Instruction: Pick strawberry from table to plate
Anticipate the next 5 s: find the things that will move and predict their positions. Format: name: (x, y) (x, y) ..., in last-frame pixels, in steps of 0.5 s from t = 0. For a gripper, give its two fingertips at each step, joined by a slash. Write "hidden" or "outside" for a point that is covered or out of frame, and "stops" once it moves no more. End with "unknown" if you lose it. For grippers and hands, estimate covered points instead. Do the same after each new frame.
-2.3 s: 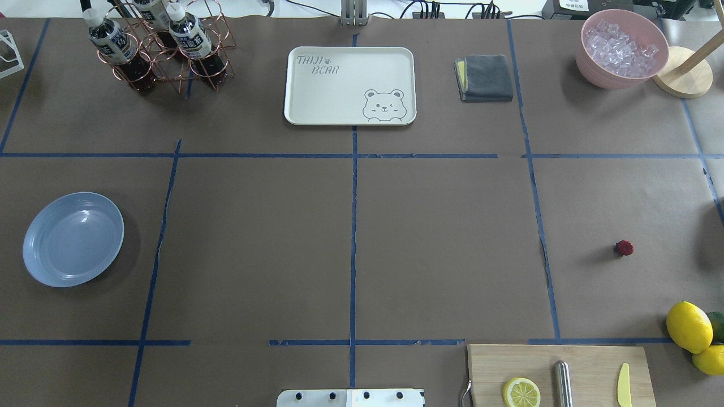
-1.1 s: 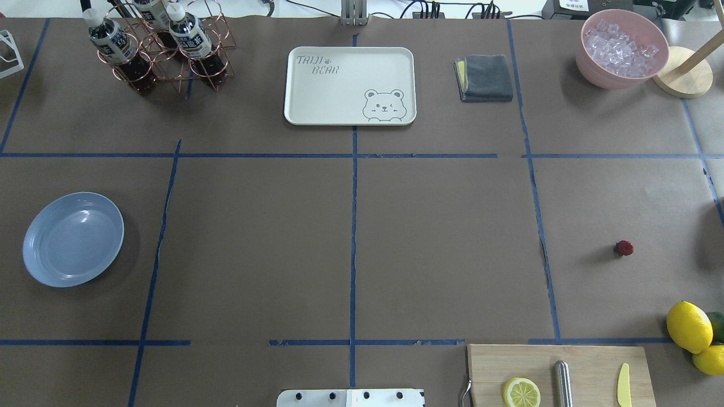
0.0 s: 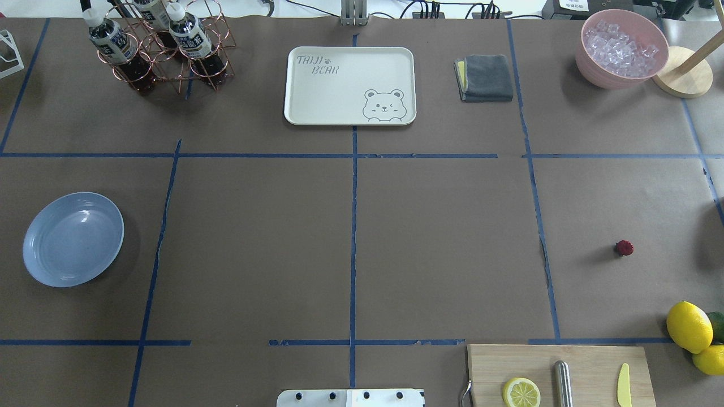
blue plate: (74, 239) (74, 239) (74, 239) (74, 239) (119, 227) (189, 222) (287, 232) (355, 251) stops
robot's left gripper: outside outside (8, 220)/(37, 233) (24, 227)/(48, 238) (58, 222)/(61, 223) (165, 217)/(167, 217) (296, 254)/(298, 254) (311, 256)/(312, 256) (308, 254)/(327, 251) (304, 249)/(336, 243) (304, 247)/(336, 240)
robot's right gripper: outside outside outside outside outside outside outside outside (711, 205)/outside (627, 231)/(664, 231) (603, 248)/(638, 247)

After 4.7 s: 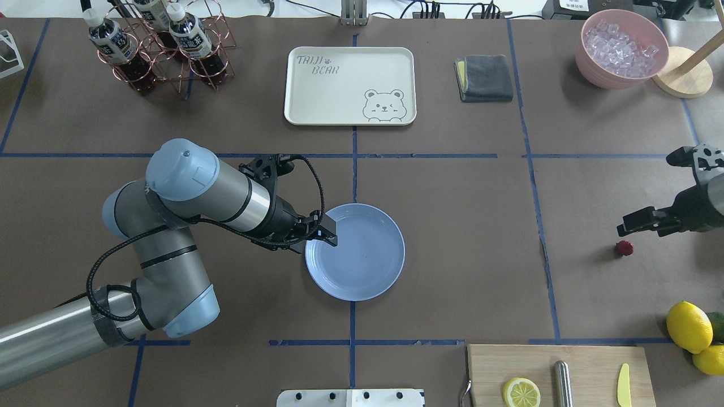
red strawberry: (623, 248) (623, 248) (623, 248) (574, 231) (495, 220) (426, 225) (353, 243) hidden (355, 252) stops
robot's left gripper: (304, 248)/(336, 241) (303, 247)/(336, 240) (304, 247)/(336, 241) (295, 243)/(327, 237) (238, 224)/(269, 220) (179, 213)/(209, 213) (174, 213)/(205, 213) (176, 212)/(207, 212) (174, 213)/(205, 213) (120, 205)/(150, 214) outside/(29, 180)
robot's right gripper: (609, 241)/(645, 241) (603, 250)/(638, 248) (611, 252)/(624, 251) (570, 233)/(583, 235) (457, 217)/(470, 223) (367, 234)/(381, 242) (348, 242)/(361, 249) (350, 248)/(363, 255) (344, 242)/(376, 259) (434, 213)/(475, 234) (612, 204)/(656, 209)

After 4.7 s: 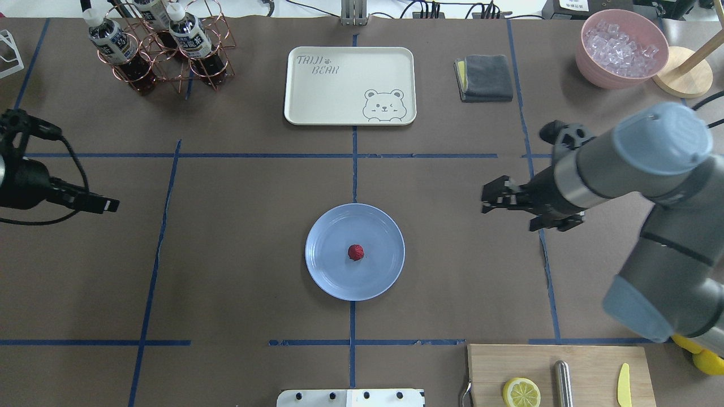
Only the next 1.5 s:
robot's left gripper: (72, 187)/(101, 201) outside outside outside
robot's right gripper: (510, 210)/(553, 225) (681, 196)/(723, 197) outside outside

